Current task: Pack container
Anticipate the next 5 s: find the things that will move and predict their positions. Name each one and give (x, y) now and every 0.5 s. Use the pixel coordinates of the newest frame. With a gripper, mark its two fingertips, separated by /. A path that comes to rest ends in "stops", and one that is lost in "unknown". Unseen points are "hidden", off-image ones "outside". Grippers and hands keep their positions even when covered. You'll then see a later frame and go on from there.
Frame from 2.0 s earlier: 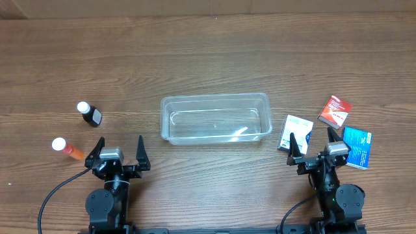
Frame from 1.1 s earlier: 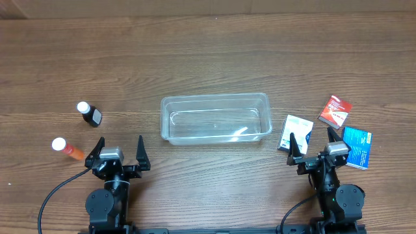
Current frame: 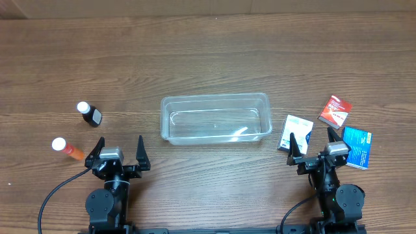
dark bottle with white cap: (90, 114) (90, 114) (90, 114) (90, 114) hidden (90, 114) (90, 114) (90, 114) (90, 114) (105, 97) (146, 92)
robot's left gripper: (104, 139)/(140, 137) (103, 140)/(138, 138) (90, 138)/(129, 132) (83, 128)/(125, 123) (43, 112)/(84, 99) (71, 114)/(104, 107) (77, 109)/(98, 106) (81, 109)/(93, 107) (83, 111)/(92, 110) (87, 110)/(96, 109) (161, 86)/(170, 86)
robot's right gripper: (292, 135)/(327, 129) (292, 135)/(326, 131) (300, 128)/(332, 130) (304, 116)/(339, 127) (302, 117)/(337, 126) (302, 117)/(337, 126) (302, 118)/(337, 126) (302, 117)/(337, 126) (302, 117)/(337, 126) (302, 117)/(338, 126) (305, 119)/(341, 128)

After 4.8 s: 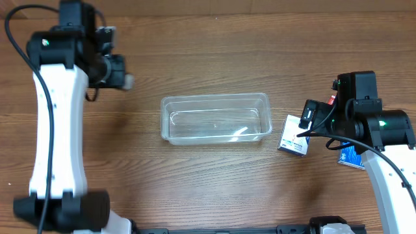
dark bottle with white cap: (120, 79) (185, 113) (173, 114) (171, 111) (169, 109) stops
robot's left gripper: (113, 79)/(122, 79) (181, 111)/(189, 110) (169, 112)/(176, 110) (162, 107)/(178, 103) (160, 107)/(181, 104) (108, 100)/(144, 90) (57, 184)/(92, 153) (40, 167)/(65, 139) (52, 152)/(73, 128) (59, 156)/(78, 134) (62, 152)/(73, 140)

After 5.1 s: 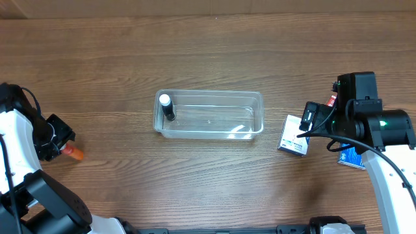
orange tube with white cap: (68, 149) (71, 144) (91, 122) (148, 112) (161, 112) (165, 116) (165, 118) stops
robot's left gripper: (62, 152)/(73, 140) (61, 151)/(68, 144) (85, 109)/(94, 105) (151, 107)/(160, 105) (156, 106)/(164, 105) (160, 110)/(169, 110) (160, 113)/(169, 112) (155, 119)/(171, 119) (150, 117)/(170, 117) (90, 98)/(130, 87) (82, 101)/(121, 92)
robot's right gripper: (305, 121)/(341, 129) (305, 121)/(341, 129) (305, 121)/(341, 129) (305, 121)/(341, 129) (305, 121)/(341, 129) (305, 121)/(341, 129) (305, 121)/(341, 129) (305, 121)/(341, 129) (305, 121)/(341, 130) (304, 111)/(339, 123) (289, 125)/(318, 139)

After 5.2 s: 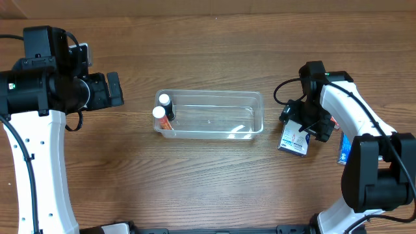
white medicine box: (295, 135) (295, 135) (297, 135) (297, 135) (297, 136) (296, 136) (298, 125) (285, 103) (268, 103) (253, 111) (238, 119)
robot's right gripper: (288, 126)/(317, 139) (284, 130)/(314, 140) (283, 134)/(314, 141) (282, 139)/(312, 145) (284, 139)/(310, 144) (285, 139)/(309, 144) (288, 132)/(308, 136) (290, 99)/(313, 103) (234, 110)/(261, 112) (237, 114)/(263, 114) (242, 118)/(255, 116)

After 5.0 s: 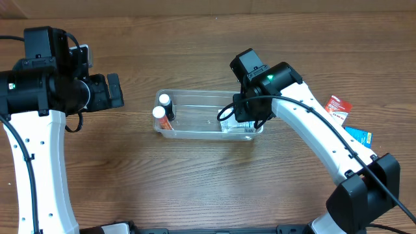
blue medicine box: (356, 148) (356, 148) (356, 148) (356, 148) (356, 148) (356, 149) (359, 144) (358, 119) (286, 92) (255, 105) (234, 113)
robot's right gripper: (242, 118)/(255, 116) (270, 99)/(293, 103) (358, 112)/(386, 136) (351, 132)/(382, 148) (343, 142)/(373, 155) (339, 146)/(365, 158) (342, 144)/(365, 155) (360, 104)/(385, 117) (259, 105)/(282, 87) (234, 122)/(245, 100) (232, 126)/(246, 98)

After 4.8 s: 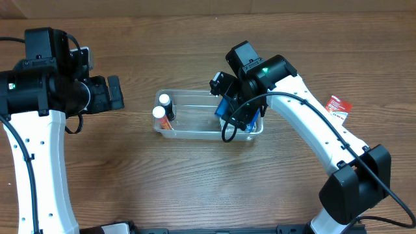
blue medicine box: (237, 113) (229, 112) stops
red and white medicine box: (335, 112) (335, 112) (335, 112) (335, 112) (335, 112) (337, 113) (338, 98) (258, 94) (206, 102) (197, 106) (193, 115)
robot's right gripper: (232, 126)/(246, 99) (231, 126)/(246, 98) (309, 60)/(348, 59) (330, 100)/(358, 114) (323, 110)/(350, 123) (326, 114)/(344, 123) (330, 104)/(345, 112) (246, 100)/(264, 97) (196, 113)/(213, 110) (190, 114)/(207, 113) (182, 118)/(208, 117)

